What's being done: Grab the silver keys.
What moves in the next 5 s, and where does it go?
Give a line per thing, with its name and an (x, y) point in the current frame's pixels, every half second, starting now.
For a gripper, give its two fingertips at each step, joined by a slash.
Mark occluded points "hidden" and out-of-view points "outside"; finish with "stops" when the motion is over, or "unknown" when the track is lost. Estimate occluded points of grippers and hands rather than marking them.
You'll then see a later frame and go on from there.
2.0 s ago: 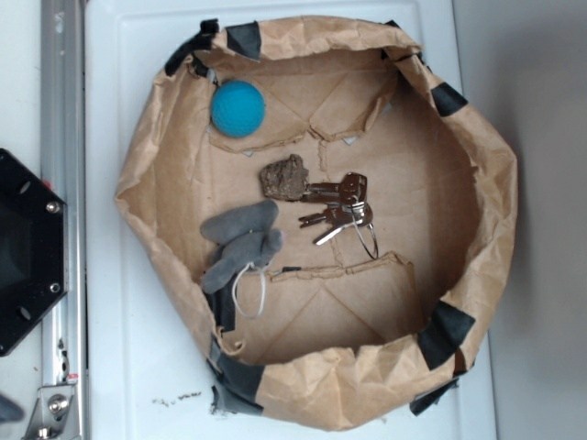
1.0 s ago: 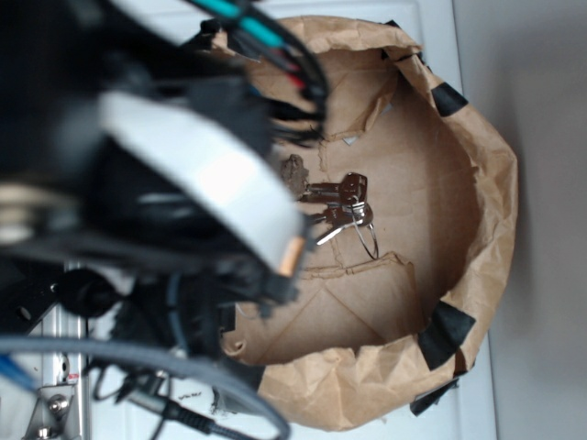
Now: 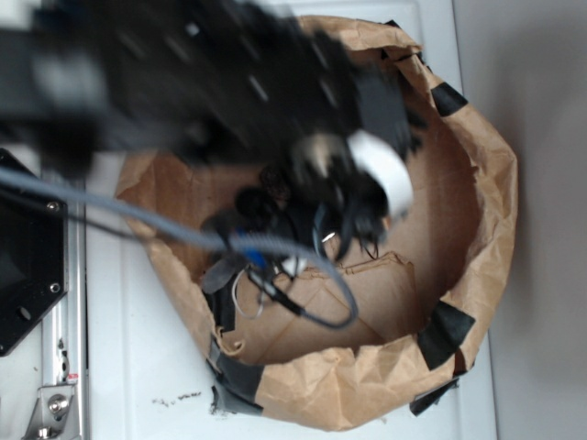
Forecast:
silver keys on a ring: (343, 209) (343, 209) (343, 209) (343, 209) hidden hidden hidden hidden (332, 213) (359, 223) (367, 231)
robot's right gripper: (356, 178)/(297, 247) (370, 215)/(315, 279) (378, 221)/(325, 284) (378, 221)/(325, 284) (374, 228)/(317, 282) (363, 242)/(332, 272) (361, 250)/(345, 265) (361, 252)/(345, 268) (354, 231)/(342, 251) (338, 172)/(330, 199) (348, 186)/(334, 222)

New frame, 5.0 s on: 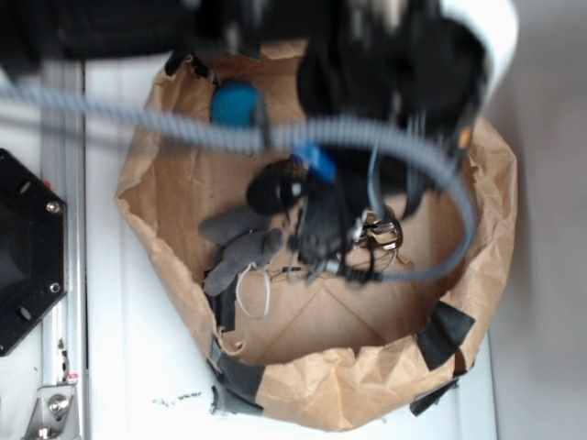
robot's right gripper: (348, 186)/(334, 222) (363, 208)/(318, 281) (364, 216)/(312, 285) (370, 223)/(326, 288) (377, 220)/(336, 285) (375, 224)/(328, 285) (349, 236)/(295, 291) (360, 231)/(309, 292) (360, 248)/(313, 311) (372, 248)/(333, 317) (381, 241)/(352, 313)

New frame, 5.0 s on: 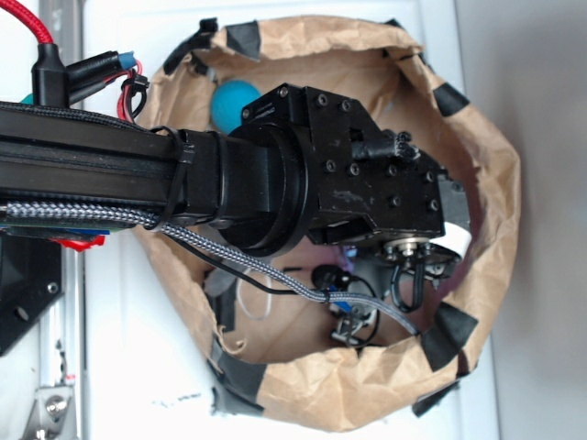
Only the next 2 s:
robot's right gripper: (381, 241)/(352, 313) (391, 248)/(363, 319) (379, 263)/(358, 312) (370, 274)/(356, 306) (357, 253)/(344, 284)

